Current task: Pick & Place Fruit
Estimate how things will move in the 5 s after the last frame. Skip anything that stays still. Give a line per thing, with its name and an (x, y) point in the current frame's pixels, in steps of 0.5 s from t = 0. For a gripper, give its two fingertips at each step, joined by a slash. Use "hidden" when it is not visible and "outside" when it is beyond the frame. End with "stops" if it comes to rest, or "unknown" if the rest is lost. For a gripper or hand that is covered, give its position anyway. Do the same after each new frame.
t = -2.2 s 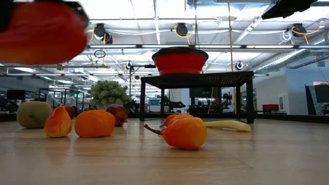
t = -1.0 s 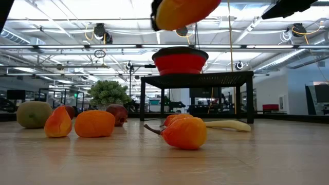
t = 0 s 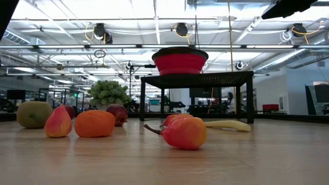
red-yellow mango: hidden hidden hidden hidden hidden (213, 2) (179, 11) (146, 20) (146, 20) (154, 18) (162, 17)
robot's left gripper: outside outside outside outside outside (208, 11)/outside (157, 53)/(171, 39) (137, 34)/(148, 24) (140, 32)/(150, 24) (152, 28)/(160, 21) (160, 24)/(167, 16)
robot's right gripper: (262, 19)/(262, 19) (262, 19)/(262, 19) (262, 19)/(262, 19) (262, 19)/(262, 19) (262, 19)/(262, 19) (262, 19)/(262, 19) (262, 21)/(262, 21) (269, 15)/(269, 15) (276, 21)/(276, 21) (276, 24)/(276, 24) (274, 21)/(274, 21)

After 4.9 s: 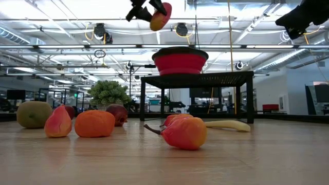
red-yellow mango: (161, 16) (169, 21) (175, 32) (178, 42) (180, 48) (179, 51) (178, 53) hidden hidden hidden hidden
robot's left gripper: (158, 23)/(166, 16) (166, 28)/(172, 20) (172, 37)/(179, 31) (176, 49)/(184, 43) (177, 50)/(185, 44) (171, 57)/(179, 52) (171, 58)/(179, 53) (172, 65)/(181, 60) (173, 64)/(181, 60) (174, 63)/(182, 59) (173, 63)/(183, 58)
robot's right gripper: (276, 24)/(276, 24) (265, 30)/(265, 30) (262, 37)/(262, 37) stops

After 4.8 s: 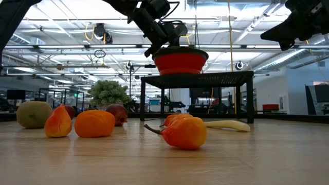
robot's left gripper: (173, 63)/(183, 58) (175, 48)/(183, 42) (165, 31)/(167, 29) (127, 41)/(127, 41) (102, 36)/(102, 36) (63, 53)/(68, 54) (37, 68)/(51, 70) (33, 72)/(50, 74) (29, 81)/(55, 78) (22, 88)/(53, 86) (24, 91)/(67, 86)

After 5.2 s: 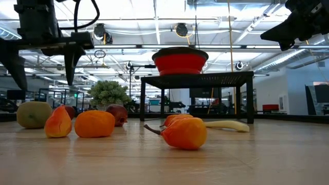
brown-green kiwi: (34, 115) (34, 115) (34, 115) (37, 115) (30, 107) (73, 75) (112, 44) (143, 18) (150, 10) (151, 8) (152, 6)
robot's left gripper: (25, 92)/(68, 87) (7, 111)/(55, 112) (7, 121)/(54, 123) (22, 127)/(46, 128) (21, 119)/(44, 120) (62, 91)/(80, 85) (125, 56)/(136, 41) (149, 31)/(156, 15) (157, 20)/(162, 3) (159, 16)/outside (160, 15)/outside
robot's right gripper: (260, 38)/(260, 38) (260, 37)/(260, 37) (260, 36)/(260, 36) (259, 32)/(259, 32) (256, 16)/(256, 16) (245, 21)/(245, 21) (234, 19)/(234, 19) (218, 13)/(218, 13) (202, 3)/(200, 6) outside/(182, 4) outside/(169, 1)

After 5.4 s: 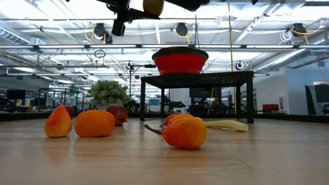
brown-green kiwi: (153, 4) (153, 5) (153, 6) (153, 7) (153, 9) (155, 8) (161, 9) (163, 9) (164, 9) (164, 10) (168, 15)
robot's left gripper: (160, 15)/outside (159, 18)/outside (159, 18)/(163, 0) (159, 18)/(163, 0) (159, 20)/(163, 3) (160, 16)/outside (170, 19)/(173, 1) (170, 18)/outside (170, 19)/(173, 1) (170, 20)/(173, 1) (169, 30)/(174, 2)
robot's right gripper: outside outside/(162, 5) outside/(163, 11) outside/(163, 13) outside/(164, 7) outside/(163, 6) outside/(161, 10) outside/(160, 11) (158, 1)/(160, 11) (159, 3)/(160, 11) (162, 12)/(164, 19)

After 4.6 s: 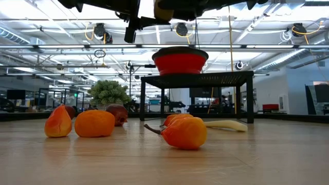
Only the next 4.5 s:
brown-green kiwi: (164, 10) (169, 15) hidden hidden hidden hidden hidden hidden hidden hidden
robot's left gripper: (170, 21)/(173, 1) (169, 32)/(174, 4) (163, 46)/(169, 23) (161, 54)/(169, 32) (161, 48)/(168, 27) (149, 38)/(157, 17) (122, 37)/(133, 19) (121, 33)/(122, 9) (103, 39)/(98, 16) (97, 50)/(92, 27)
robot's right gripper: (159, 3)/(160, 11) (163, 12)/(165, 19) (188, 0)/(187, 13) outside outside outside outside outside outside outside

